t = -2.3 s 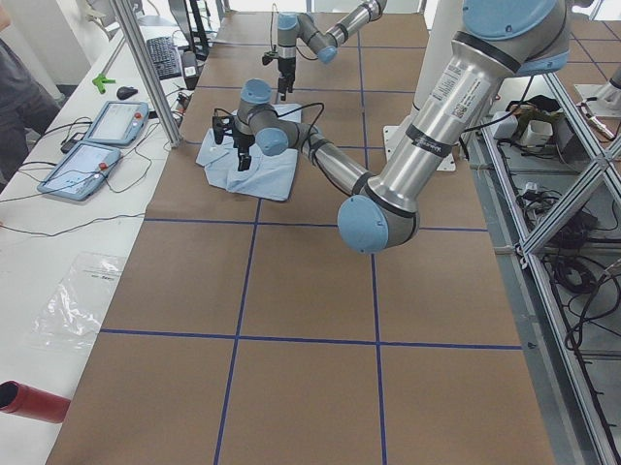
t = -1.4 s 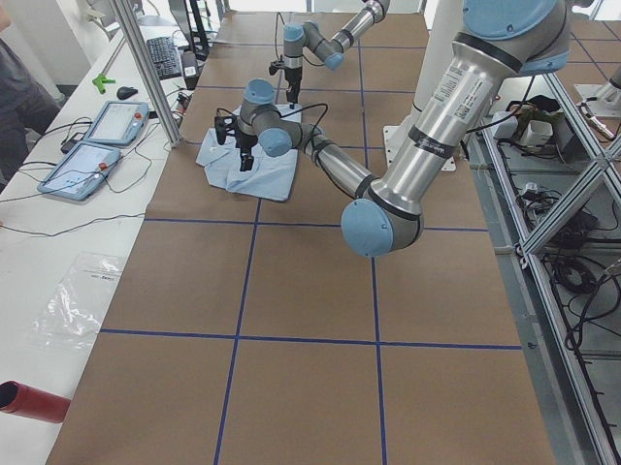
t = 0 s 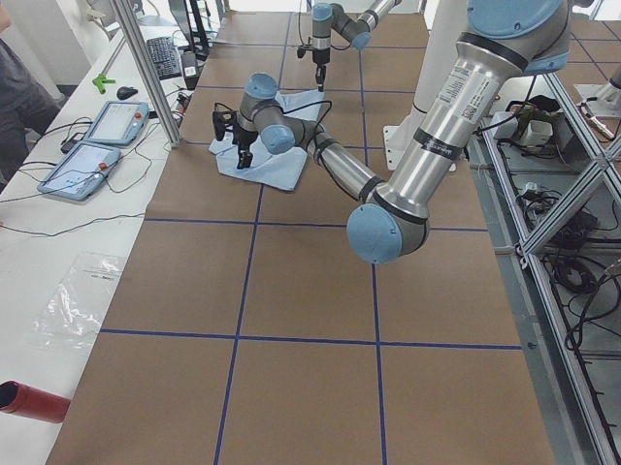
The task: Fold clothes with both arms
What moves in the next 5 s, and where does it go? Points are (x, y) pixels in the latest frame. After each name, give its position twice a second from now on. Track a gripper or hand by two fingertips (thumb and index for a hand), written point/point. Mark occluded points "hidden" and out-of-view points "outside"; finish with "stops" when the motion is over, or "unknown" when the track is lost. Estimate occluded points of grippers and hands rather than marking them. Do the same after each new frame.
light blue shirt: (271, 141) (300, 128) (316, 123) (329, 120) (330, 120) (329, 120) (329, 120) (329, 120) (329, 120) (325, 123) (321, 126)
robot's left gripper: (240, 168)/(236, 146) (241, 166)/(237, 144) (244, 164)/(240, 141) (265, 155)/(262, 133) (297, 157)/(291, 138) (310, 164)/(304, 147) (313, 169)/(307, 154) (314, 169)/(310, 158) (315, 168)/(312, 161) (313, 163)/(313, 163) (286, 164)/(286, 163)
robot's right gripper: (322, 91)/(322, 91) (359, 84)/(359, 84) (395, 91)/(395, 89) (372, 90)/(373, 85) (336, 76)/(339, 74) (324, 75)/(328, 73) stops

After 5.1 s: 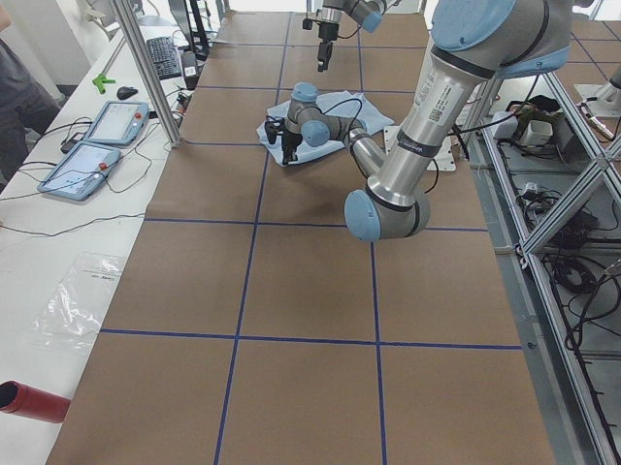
light blue shirt: (320, 127) (304, 133) (287, 140) stops
human hand on the right: outside outside (20, 60)/(33, 68) outside outside outside (39, 46)/(46, 50) outside outside outside outside
robot's left gripper: (280, 163)/(280, 163) (239, 161)/(239, 161) (216, 158)/(216, 158) (218, 161)/(218, 147) (235, 167)/(236, 148) (257, 164)/(258, 144) (260, 165)/(261, 145) (261, 168)/(262, 148) (262, 169)/(263, 149) (266, 166)/(267, 146) (274, 163)/(274, 143)
robot's right gripper: (320, 73)/(325, 71) (319, 72)/(323, 70) (316, 74)/(321, 71) (317, 80)/(321, 76) (320, 98)/(321, 89) (329, 122)/(326, 110) (337, 136)/(331, 122) (340, 139)/(333, 125) (339, 137)/(332, 123) (336, 131)/(329, 116) (338, 111)/(331, 97)

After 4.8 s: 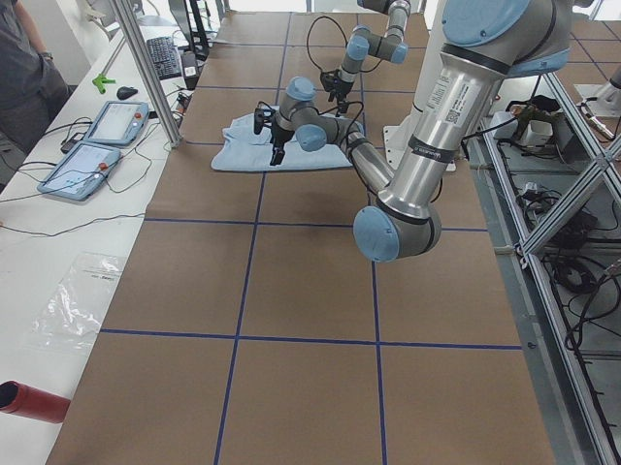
robot's right gripper: (337, 118)/(330, 104) (333, 103)/(328, 88) (321, 109)/(315, 95) (321, 118)/(314, 104) (325, 129)/(318, 115) (326, 134)/(318, 120) (324, 133)/(317, 118) (312, 115)/(305, 100) (302, 88)/(295, 74) (288, 95)/(281, 80) (275, 113)/(269, 98)

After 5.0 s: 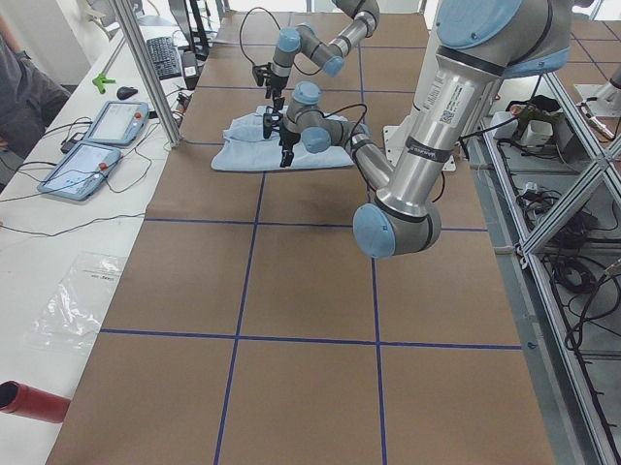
robot's left gripper: (282, 166)/(282, 146) (282, 167)/(281, 147) (282, 167)/(281, 147) (283, 167)/(282, 148) (284, 167)/(283, 147) (284, 165)/(284, 145) (286, 164)/(285, 144) (289, 158)/(289, 138) (305, 155)/(303, 134) (333, 161)/(327, 142) (349, 164)/(342, 147)
robot's right gripper: (276, 110)/(269, 96) (272, 128)/(267, 113) (274, 137)/(269, 121) (275, 138)/(269, 122) (271, 133)/(266, 117) (265, 123)/(261, 107) (260, 102)/(254, 86) (266, 97)/(260, 83) (290, 94)/(287, 84) (310, 91)/(309, 82) (319, 94)/(319, 85)

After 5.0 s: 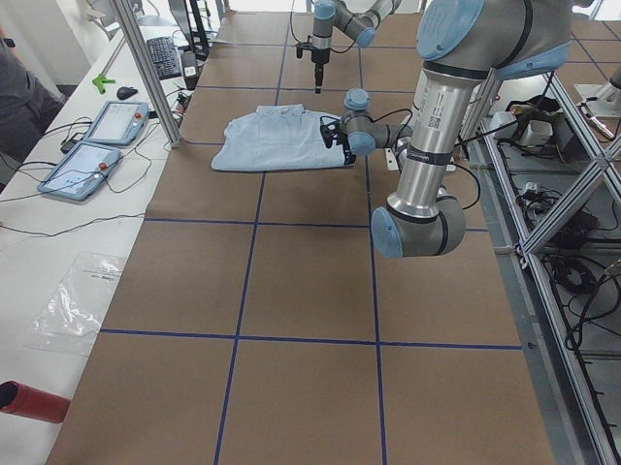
human hand on the left: outside outside outside outside (21, 77)/(31, 86) outside outside (70, 80)/(79, 89) (60, 96)/(69, 104) stops
human hand on the right: outside outside outside outside outside (83, 54)/(88, 59) (90, 56)/(97, 56) (95, 57)/(105, 52) stops
robot's left gripper: (348, 164)/(341, 146) (357, 165)/(350, 149) (351, 166)/(345, 151) (349, 167)/(343, 153) (351, 166)/(345, 152) (353, 166)/(347, 153) (351, 162)/(349, 158) (348, 156)/(348, 156) (348, 147)/(348, 147) stops
robot's right gripper: (319, 94)/(319, 85) (321, 94)/(321, 85) (321, 94)/(321, 85) (321, 94)/(321, 85) (321, 94)/(321, 85) (321, 94)/(321, 85) (322, 93)/(322, 84) (323, 93)/(324, 84) (333, 104)/(337, 95) (339, 117)/(347, 107) (336, 123)/(344, 112)

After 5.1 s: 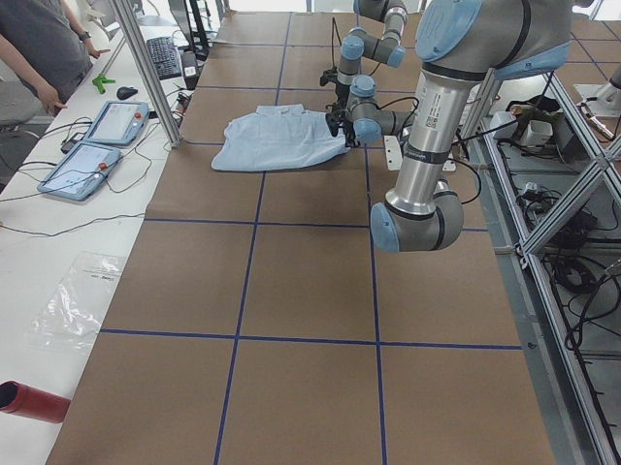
light blue shirt: (281, 139) (281, 139) (281, 139) (281, 139) (281, 139) (281, 139) (282, 139) (299, 137) (314, 136) (313, 139) (312, 141)
robot's left gripper: (347, 146)/(347, 146) (347, 146)/(347, 146) (347, 147)/(347, 146) (347, 146)/(347, 146) (347, 147)/(347, 146) (347, 147)/(347, 146) (347, 146)/(347, 145) (356, 141)/(356, 141) (382, 127)/(381, 127) (377, 126)/(377, 125) (334, 130)/(334, 130)
robot's right gripper: (335, 123)/(344, 112) (335, 125)/(344, 114) (336, 125)/(344, 114) (337, 126)/(345, 115) (339, 125)/(343, 120) (339, 122)/(339, 122) (339, 119)/(339, 119) (348, 114)/(349, 114) (371, 105)/(371, 105) (362, 101)/(362, 101) (328, 101)/(328, 101)

